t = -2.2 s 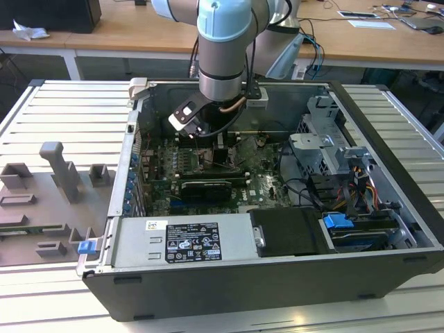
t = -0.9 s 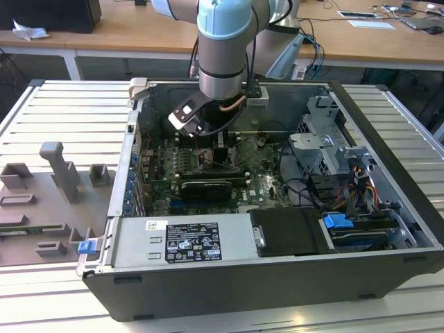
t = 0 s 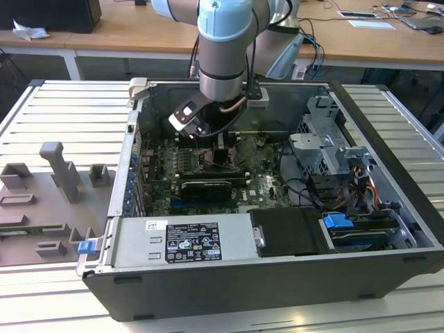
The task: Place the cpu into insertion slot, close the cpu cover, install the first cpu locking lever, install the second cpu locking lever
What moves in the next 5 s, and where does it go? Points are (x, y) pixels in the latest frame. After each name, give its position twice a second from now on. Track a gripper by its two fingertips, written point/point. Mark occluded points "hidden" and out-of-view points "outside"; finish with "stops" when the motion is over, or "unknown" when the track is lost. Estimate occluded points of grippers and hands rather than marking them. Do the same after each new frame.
gripper: (218, 168)/(217, 154) (218, 169)/(217, 154) (218, 169)/(217, 154) (218, 170)/(217, 153) (218, 168)/(217, 151) (218, 163)/(217, 154) (218, 158)/(218, 158) stops

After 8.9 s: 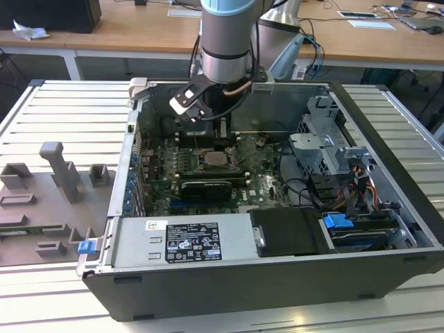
gripper: (220, 150)/(220, 150) (220, 148)/(220, 148) (220, 146)/(220, 146) (221, 146)/(221, 146) (223, 146)/(223, 146) (223, 146)/(223, 145) (224, 145)/(224, 145) (225, 143)/(225, 143) (225, 140)/(225, 140) (227, 140)/(227, 140) (229, 140)/(229, 139)

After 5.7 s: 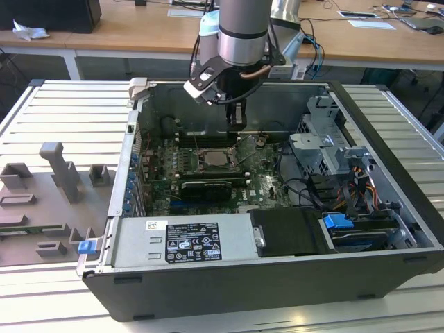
gripper: (232, 140)/(232, 139) (233, 139)/(233, 139) (235, 139)/(235, 139) (237, 139)/(237, 139) (239, 139)/(239, 139) (242, 139)/(242, 139) (245, 139)/(245, 139) (247, 139)/(247, 139) (250, 139)/(250, 139) (253, 139)/(253, 139) (255, 139)/(255, 139)

